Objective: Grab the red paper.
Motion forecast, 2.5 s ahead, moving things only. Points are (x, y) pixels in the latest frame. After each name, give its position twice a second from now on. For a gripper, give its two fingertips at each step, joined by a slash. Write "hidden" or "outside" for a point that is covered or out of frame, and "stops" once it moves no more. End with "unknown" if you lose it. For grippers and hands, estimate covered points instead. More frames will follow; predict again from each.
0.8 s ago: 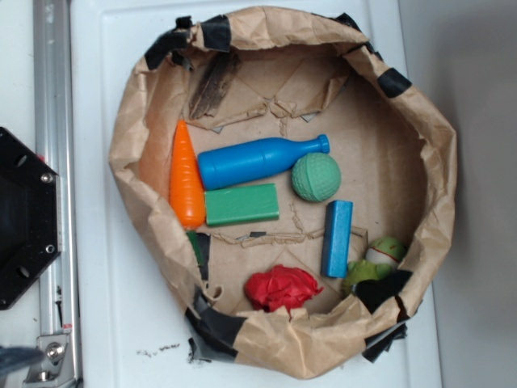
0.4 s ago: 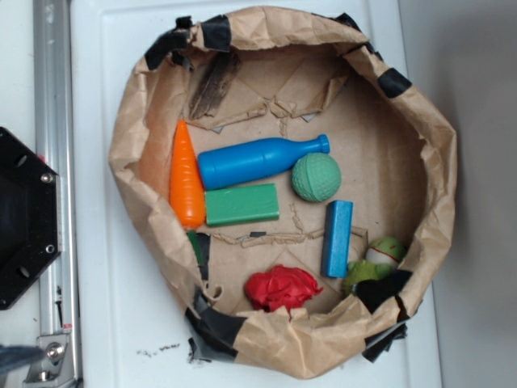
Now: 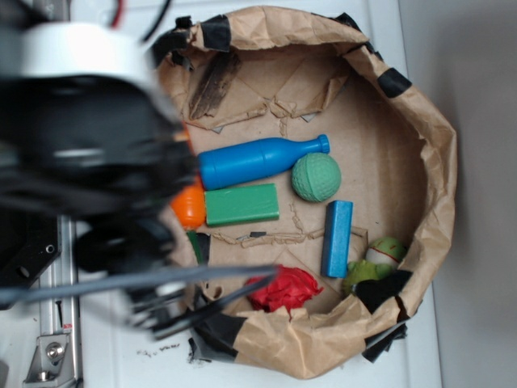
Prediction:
crumpled red paper: (282, 289) (282, 289) (282, 289) (282, 295) (263, 301) (240, 221)
black robot gripper: (121, 238)/(174, 222) (184, 234)/(244, 217) (246, 230)/(315, 212) (258, 267)/(320, 261) (247, 285)/(293, 283) (229, 218)/(268, 215)

